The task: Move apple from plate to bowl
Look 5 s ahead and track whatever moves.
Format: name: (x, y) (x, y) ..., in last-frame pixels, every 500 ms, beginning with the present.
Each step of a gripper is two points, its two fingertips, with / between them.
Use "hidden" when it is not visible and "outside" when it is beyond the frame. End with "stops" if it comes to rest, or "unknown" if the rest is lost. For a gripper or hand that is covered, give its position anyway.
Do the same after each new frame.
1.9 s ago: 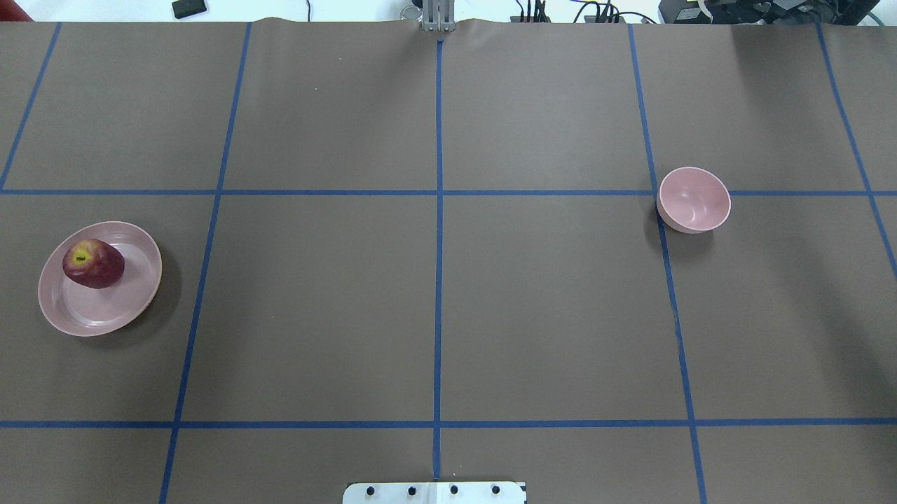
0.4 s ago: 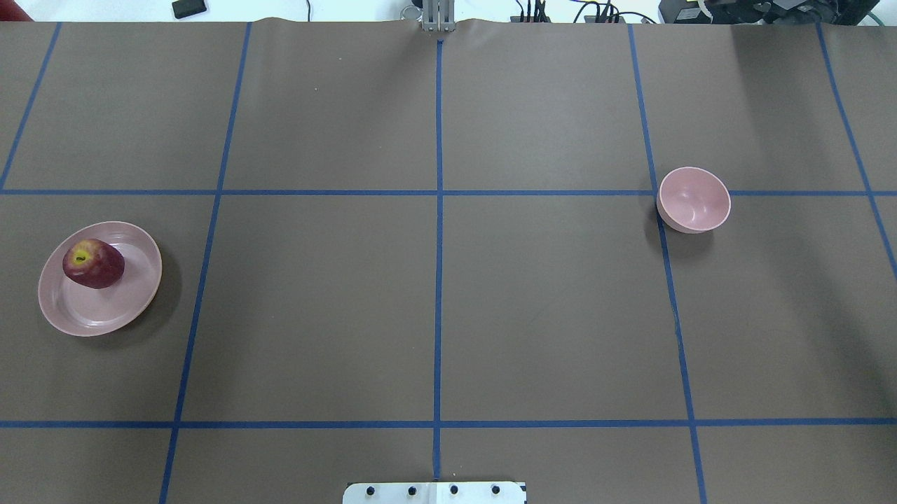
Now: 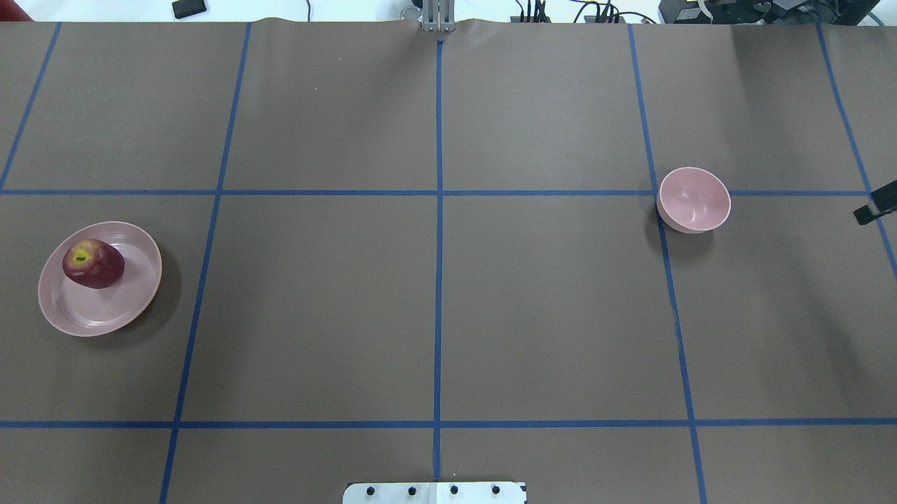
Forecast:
small pink bowl: (694, 200) (694, 200) (694, 200) (694, 200) (691, 200) (649, 184) (556, 174) (473, 180) (443, 195) (435, 199) (440, 202)
robot's left gripper: outside outside outside outside outside outside outside outside outside outside/(53, 225) (44, 232)/(98, 239)
robot's right gripper: (861, 219)/outside (764, 218)/(811, 212) (710, 205)/(752, 200) (703, 203)/(747, 197) (695, 208)/(720, 207) (684, 195)/(687, 195) (575, 187)/(579, 188) (477, 193)/(480, 194) (460, 211)/(463, 212) (462, 215)/(465, 217) (459, 189)/(488, 201)

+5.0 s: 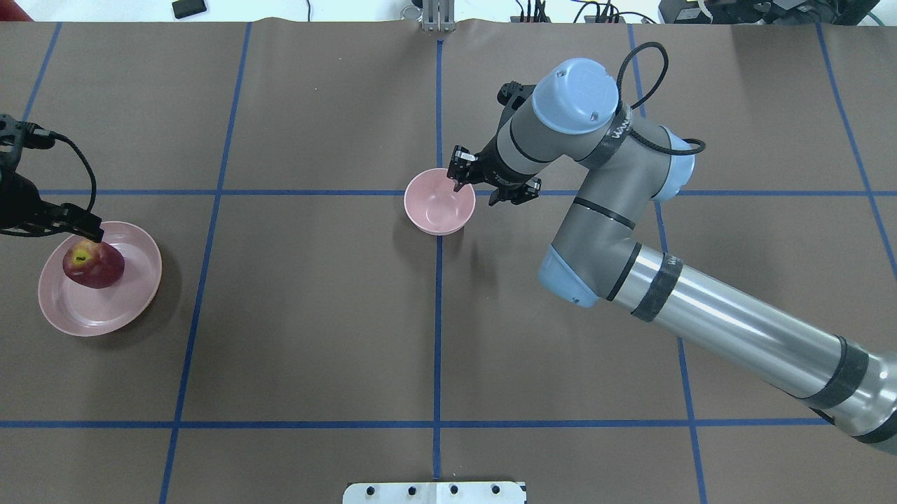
red apple: (92, 263) (92, 263) (92, 263) (92, 263) (92, 263) (95, 263) (130, 251) (210, 226) (343, 187) (422, 178) (447, 186)
robot's left gripper: (44, 232)/(98, 239) (68, 238)/(120, 244) (62, 244)/(114, 250) (62, 255)/(115, 259) (61, 262)/(114, 264) (70, 263)/(116, 265) (96, 262)/(138, 263) (182, 216)/(226, 207) (323, 191)/(368, 178) (414, 174)/(457, 160) (424, 190)/(466, 178)
robot's right gripper: (459, 189)/(488, 201) (492, 165)/(539, 185) (512, 159)/(558, 179) (522, 162)/(568, 182) (532, 166)/(579, 186) (591, 147)/(638, 169) (728, 147)/(774, 162) (834, 155)/(886, 155) (869, 164)/outside (871, 170)/outside (865, 180)/outside

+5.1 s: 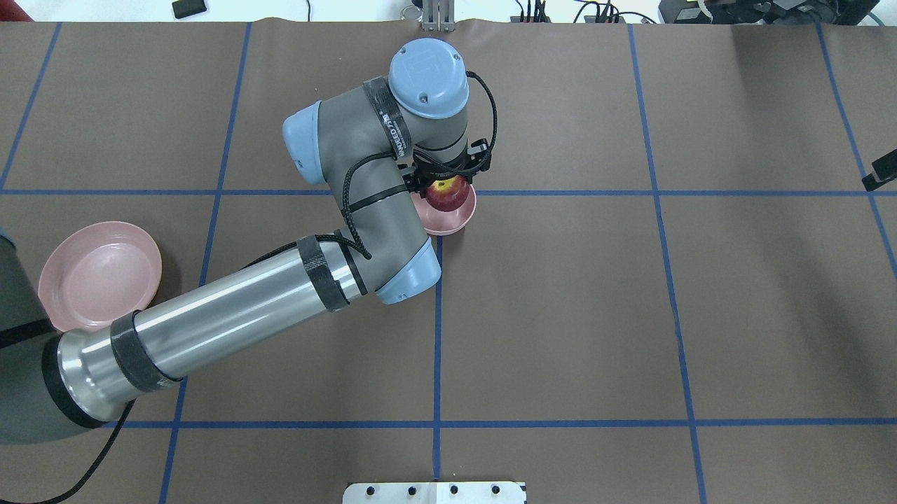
red apple: (447, 189) (447, 199) (444, 200) stops
robot's left gripper: (424, 193)/(466, 181) (425, 202)/(466, 191) (422, 202)/(463, 191) (419, 202)/(464, 190) (415, 201)/(465, 188) (307, 224)/(360, 218) (101, 229)/(157, 235) outside outside outside outside
robot's right gripper: (867, 186)/outside (870, 199)/outside (866, 204)/outside (866, 205)/outside (866, 205)/outside (867, 205)/outside (869, 206)/outside (869, 204)/outside (892, 198)/outside outside outside

